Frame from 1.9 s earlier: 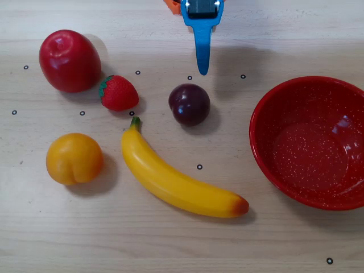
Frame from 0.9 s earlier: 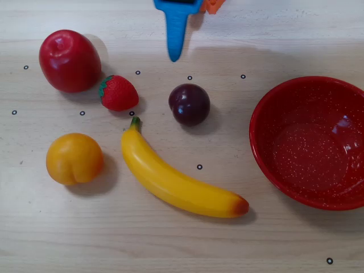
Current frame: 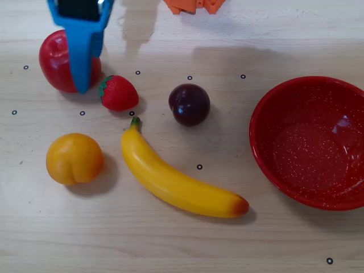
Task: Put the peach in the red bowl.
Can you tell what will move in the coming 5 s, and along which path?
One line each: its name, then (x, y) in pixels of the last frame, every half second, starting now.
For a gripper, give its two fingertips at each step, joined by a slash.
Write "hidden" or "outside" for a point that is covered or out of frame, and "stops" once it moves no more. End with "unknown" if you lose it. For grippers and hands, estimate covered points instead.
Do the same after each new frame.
blue robot gripper: (82, 92)/(97, 56) (54, 141)/(75, 79) (42, 172)/(66, 110) (53, 196)/(75, 132) (61, 204)/(81, 139) (60, 206)/(80, 140) (58, 208)/(80, 142) (54, 212)/(78, 144) (58, 209)/(78, 144) (64, 205)/(78, 144) (68, 199)/(78, 144)

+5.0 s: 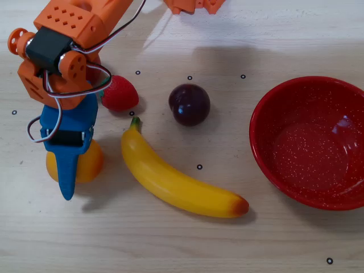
yellow-orange peach: (75, 159) (73, 149) (72, 140) (71, 130) (177, 87) (283, 44) (328, 85) (334, 138) (316, 157) (295, 156) (295, 156)
blue robot gripper: (68, 199)/(78, 144) (67, 188)/(78, 135) (67, 177)/(77, 125) (67, 167)/(77, 115) (190, 113)/(174, 70) (314, 59)/(271, 25) (363, 107)/(309, 73) (363, 146)/(312, 108) (316, 115)/(288, 81) (229, 58)/(227, 43) (188, 48)/(190, 45)

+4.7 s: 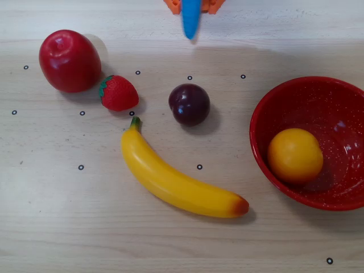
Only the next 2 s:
blue robot gripper: (191, 39)/(192, 38) (187, 54)/(189, 50) (188, 77)/(189, 68) (190, 76)/(191, 68) (192, 75)/(192, 68)

